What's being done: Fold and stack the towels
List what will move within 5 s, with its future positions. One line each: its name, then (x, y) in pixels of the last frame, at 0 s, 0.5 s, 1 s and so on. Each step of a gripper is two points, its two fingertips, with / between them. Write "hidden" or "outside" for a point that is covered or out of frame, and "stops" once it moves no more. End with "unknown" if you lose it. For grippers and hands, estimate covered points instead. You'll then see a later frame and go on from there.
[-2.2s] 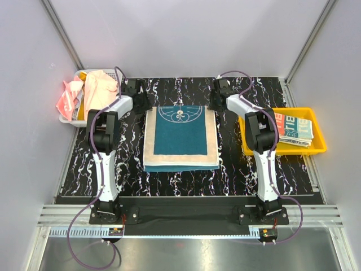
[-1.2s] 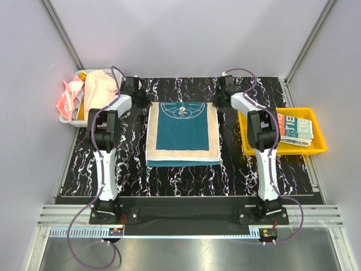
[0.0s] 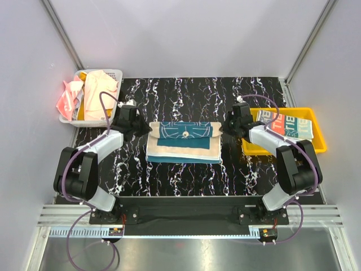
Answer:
teal towel with beige border: (184, 142) (184, 143) (184, 144) (184, 145) (184, 146) (184, 146) (184, 146) (185, 147) (193, 147) (222, 137) (251, 128)
robot's left gripper: (151, 129)/(151, 129) (147, 131)/(147, 131) (147, 141)/(147, 141) (146, 140)/(146, 140) (145, 148)/(147, 147) (141, 141)/(147, 138) (154, 147)/(159, 145) (155, 150)/(159, 148) (155, 149)/(159, 147) (154, 137)/(158, 137) (153, 145)/(157, 146)
robot's right gripper: (220, 129)/(220, 129) (221, 135)/(221, 135) (220, 143)/(220, 143) (221, 141)/(221, 141) (220, 150)/(221, 150) (220, 145)/(226, 148) (218, 145)/(226, 148) (209, 142)/(217, 145) (220, 148)/(220, 148) (249, 124)/(249, 124) (291, 112)/(291, 112)

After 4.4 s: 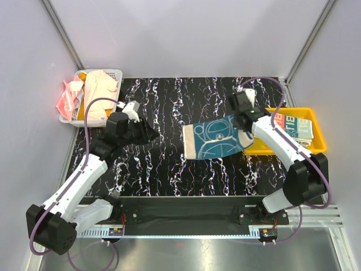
teal towel with beige border: (218, 138) (247, 129) (272, 124) (281, 126) (283, 128) stops
light pink towel: (99, 94) (99, 94) (99, 94) (99, 94) (99, 94) (99, 94) (99, 94) (99, 94) (100, 92) (113, 97) (130, 105)
robot's left gripper: (155, 135)/(159, 134) (153, 145)/(157, 146) (153, 147)/(157, 147) (153, 147)/(157, 147) (144, 141)/(150, 140) (109, 100)/(116, 93) (102, 106)/(107, 100) (104, 106)/(105, 104) (107, 104)/(107, 104) (107, 91)/(107, 91) (130, 85)/(130, 85)
robot's right gripper: (243, 125)/(243, 125) (286, 113)/(286, 113) (305, 115)/(305, 115) (300, 113)/(320, 118) (265, 98)/(284, 106) (219, 118)/(236, 122) (209, 120)/(225, 123) stops

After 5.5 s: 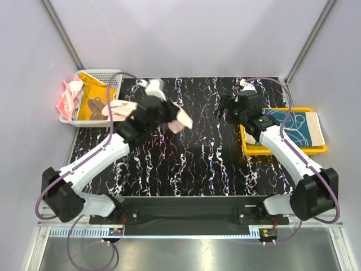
light pink towel: (149, 113) (186, 157) (185, 161) (185, 161) (185, 161) (185, 159) (184, 156) (184, 152) (181, 145) (178, 137) (177, 132)
robot's left gripper: (179, 109)/(179, 109) (185, 180)/(185, 180) (169, 176)/(176, 175) (147, 153)/(151, 149) (148, 148)/(152, 145) (147, 142)/(150, 139) (150, 136)/(150, 136) (149, 128)/(149, 128) (145, 113)/(145, 113) (137, 113)/(137, 113) (140, 91)/(140, 91)
robot's right gripper: (215, 114)/(233, 117) (215, 117)/(233, 120) (185, 117)/(199, 117) (170, 116)/(178, 114) (166, 123)/(175, 120) (168, 121)/(173, 119) (172, 120)/(173, 120) (192, 113)/(192, 113) (203, 98)/(203, 98) (217, 102)/(217, 102) (219, 84)/(219, 84)

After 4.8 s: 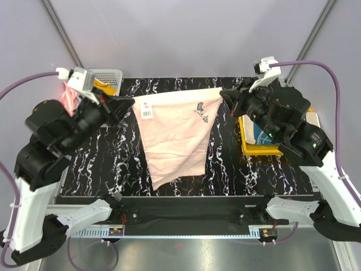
light pink towel: (175, 132) (179, 131) (183, 129) (186, 129) (186, 134) (186, 138) (186, 139) stops
robot's left gripper: (134, 98)/(134, 98) (146, 78)/(146, 78) (157, 78)/(157, 78) (157, 95)/(157, 95) (160, 108)/(160, 108) (159, 119)/(159, 119) (161, 127)/(161, 127) (161, 131)/(161, 131) (161, 137)/(161, 137) (160, 141)/(160, 141) (162, 148)/(162, 148)
robot's right gripper: (222, 90)/(222, 90) (216, 76)/(216, 76) (210, 84)/(210, 84) (210, 94)/(210, 94) (214, 110)/(214, 110) (211, 123)/(211, 123) (213, 128)/(213, 128) (212, 133)/(212, 133) (212, 137)/(212, 137) (211, 140)/(211, 140) (209, 148)/(211, 148)

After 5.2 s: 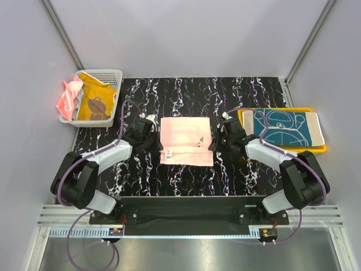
light pink towel: (186, 141) (186, 141) (187, 142) (187, 142) (187, 142) (187, 142) (187, 142) (187, 140) (187, 129) (187, 133) (187, 137)
robot's left gripper: (163, 148)/(163, 148) (163, 149)/(163, 149) (164, 150)/(164, 150) (164, 150)/(164, 150) (164, 150)/(164, 150) (164, 150)/(164, 150) (165, 150)/(165, 150) (164, 140)/(164, 140) (158, 87)/(158, 87) (157, 91)/(157, 91) (158, 108)/(158, 108)
robot's right gripper: (209, 149)/(213, 149) (209, 149)/(215, 150) (209, 152)/(216, 154) (208, 153)/(215, 155) (209, 155)/(212, 156) (211, 156)/(212, 156) (212, 156)/(213, 156) (211, 140)/(211, 140) (212, 96)/(212, 96) (213, 98)/(213, 98) (217, 111)/(217, 111)

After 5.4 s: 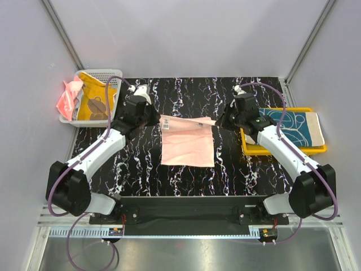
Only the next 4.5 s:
robot's left gripper: (159, 116)/(159, 116) (160, 126)/(160, 126) (159, 125)/(159, 125) (161, 138)/(161, 138) (162, 144)/(162, 144) (159, 150)/(162, 150) (160, 147)/(164, 146) (156, 124)/(160, 123) (160, 122)/(165, 121) (161, 124)/(165, 123)
robot's right gripper: (217, 124)/(217, 124) (217, 134)/(217, 134) (217, 135)/(217, 135) (217, 146)/(217, 146) (216, 155)/(216, 155) (215, 161)/(215, 161) (214, 161)/(215, 161) (215, 141)/(220, 142) (210, 126)/(215, 126) (209, 122)/(215, 123)

